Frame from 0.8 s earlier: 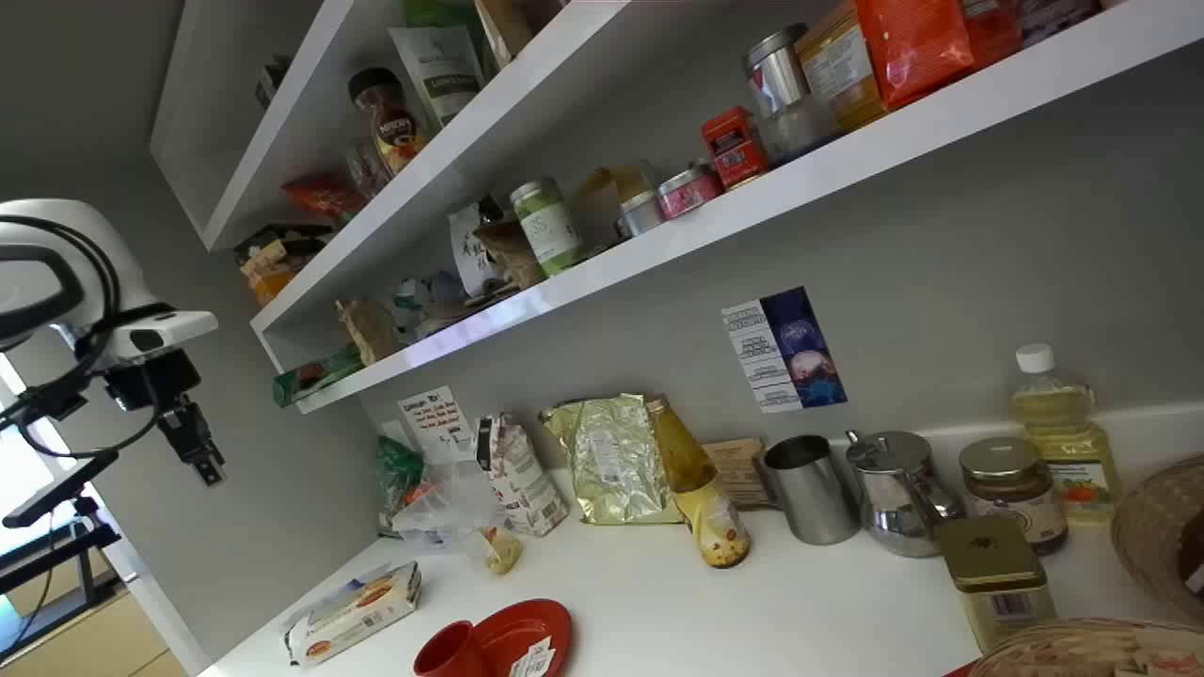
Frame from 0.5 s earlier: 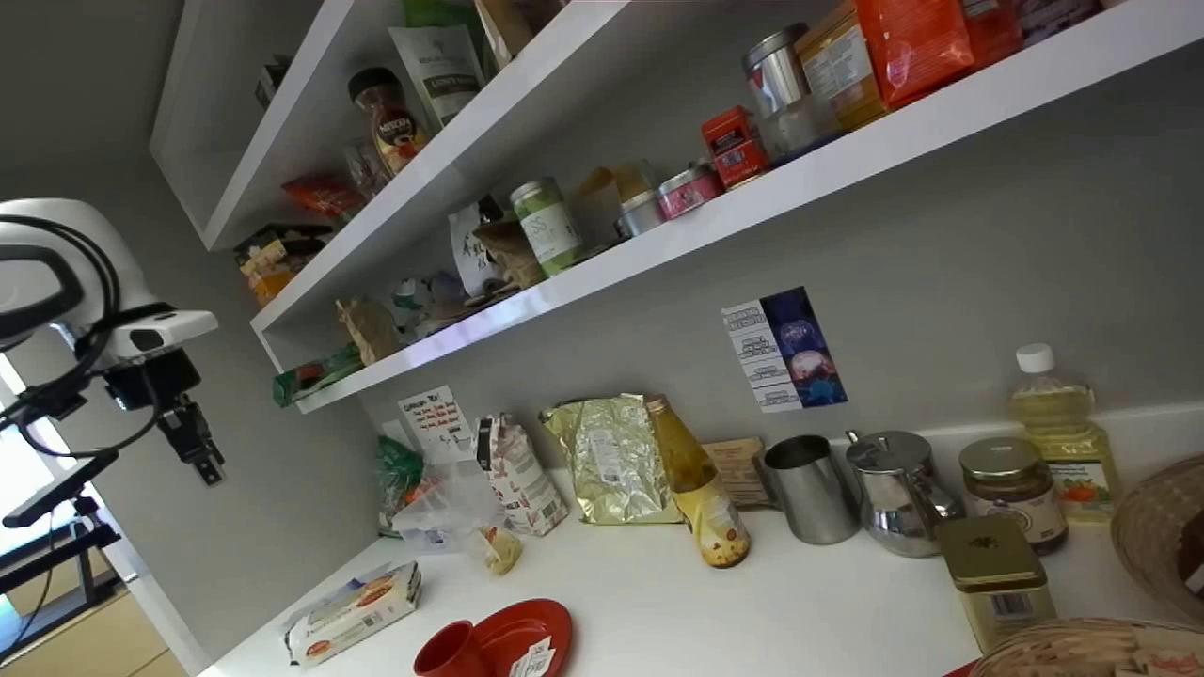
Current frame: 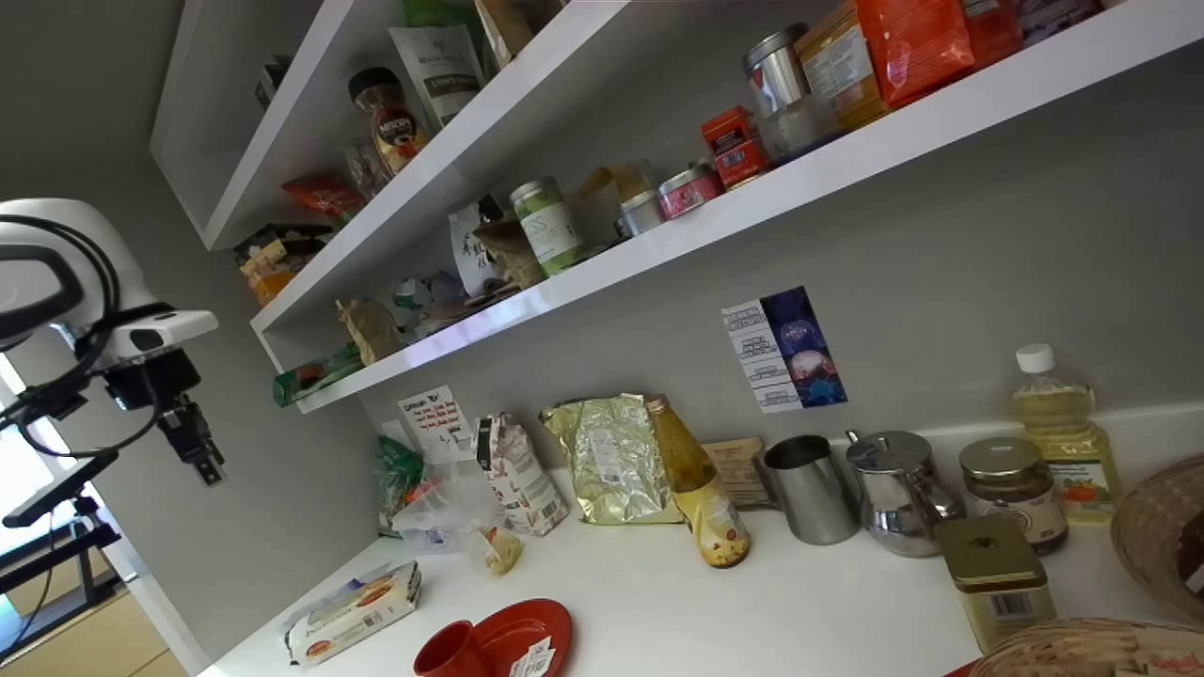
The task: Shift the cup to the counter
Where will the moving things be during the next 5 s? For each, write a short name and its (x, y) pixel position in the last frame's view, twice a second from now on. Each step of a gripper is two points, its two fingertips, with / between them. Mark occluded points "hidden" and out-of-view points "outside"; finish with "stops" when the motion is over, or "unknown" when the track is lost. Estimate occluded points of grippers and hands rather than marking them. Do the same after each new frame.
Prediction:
gripper: (221, 485)/(221, 468) (272, 470)/(271, 457) (349, 506)/(344, 497) (384, 602)/(378, 584) (392, 650)/(389, 626) (404, 648)/(409, 621) (414, 659)/(421, 631) outside/(419, 652) outside/(427, 655) outside/(440, 660) outside

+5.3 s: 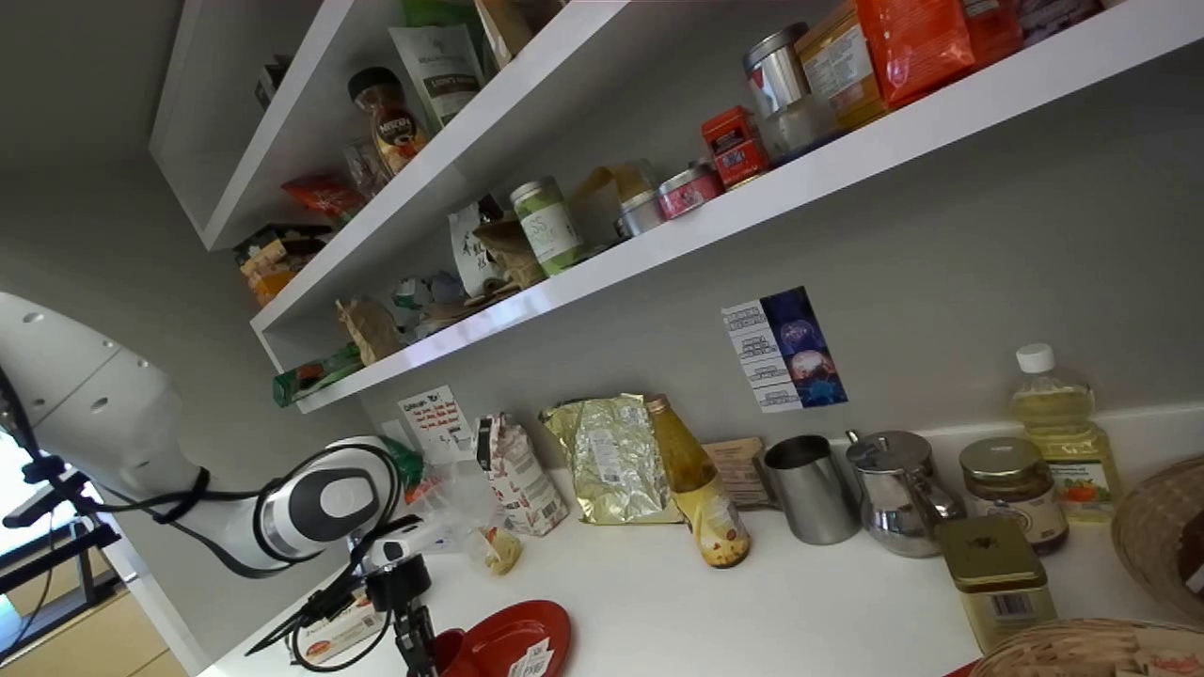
red cup: (446, 668) (449, 659) (470, 613) (508, 595) (555, 614) (566, 646) (558, 657) (549, 669) (540, 673) (532, 675) hidden
gripper: outside (440, 667)/(440, 664) (456, 606)/(456, 604) (491, 586)/(492, 584) (543, 610)/(544, 607) (546, 647)/(547, 643) (540, 670)/(541, 666) outside outside outside outside

